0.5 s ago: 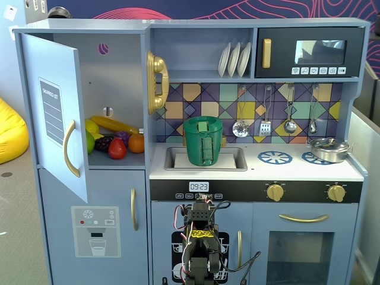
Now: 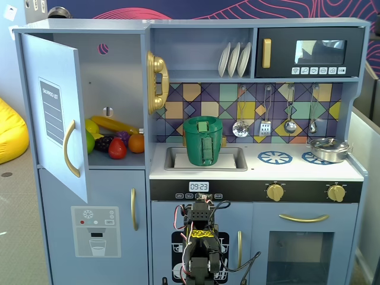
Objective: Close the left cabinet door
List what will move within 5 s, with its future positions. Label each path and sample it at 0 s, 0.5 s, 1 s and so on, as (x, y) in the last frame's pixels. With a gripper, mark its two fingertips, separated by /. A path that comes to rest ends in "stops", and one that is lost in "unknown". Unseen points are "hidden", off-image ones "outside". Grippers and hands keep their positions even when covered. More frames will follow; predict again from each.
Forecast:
blue shopping list cabinet door: (56, 113) (56, 113) (56, 113) (56, 113) (56, 113) (58, 112) (68, 108) (79, 104) (85, 101) stops
black gripper: (201, 222)/(199, 222) (139, 226)/(138, 222) (77, 229)/(77, 223) (47, 225)/(48, 218) (39, 217)/(41, 210) (38, 206)/(41, 199) (64, 185)/(69, 179) (90, 164)/(96, 159) (114, 158)/(120, 152) (134, 172)/(137, 166) (155, 186)/(154, 180)

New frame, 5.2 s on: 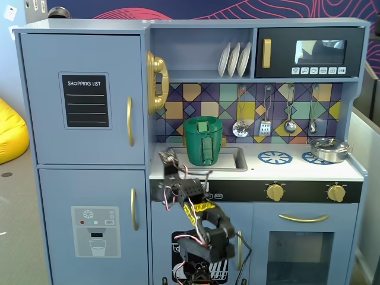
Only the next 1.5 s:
black gripper: (163, 191)/(160, 186) (176, 202)/(174, 199) (190, 213)/(188, 212) (201, 222)/(199, 222)

